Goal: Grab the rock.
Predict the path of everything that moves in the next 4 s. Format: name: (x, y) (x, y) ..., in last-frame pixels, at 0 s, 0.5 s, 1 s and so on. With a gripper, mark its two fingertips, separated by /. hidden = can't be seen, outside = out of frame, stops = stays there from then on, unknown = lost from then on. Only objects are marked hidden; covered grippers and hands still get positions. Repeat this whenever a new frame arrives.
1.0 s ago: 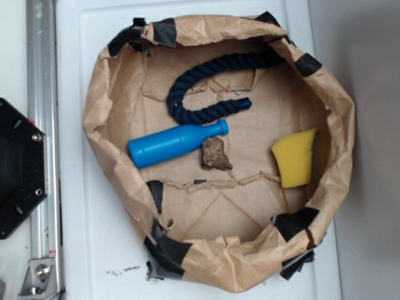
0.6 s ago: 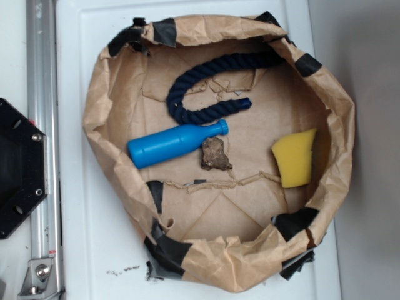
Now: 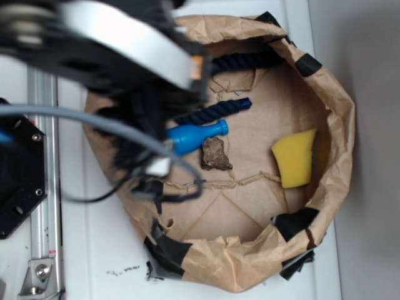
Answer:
black robot gripper: (164, 109)/(128, 156) (221, 120)/(175, 172) (241, 122)/(191, 175) (245, 128)/(193, 178) (240, 133)/(194, 180) (237, 130)/(192, 177) (234, 128)/(191, 174) (233, 128)/(186, 172) (224, 126)/(175, 169)

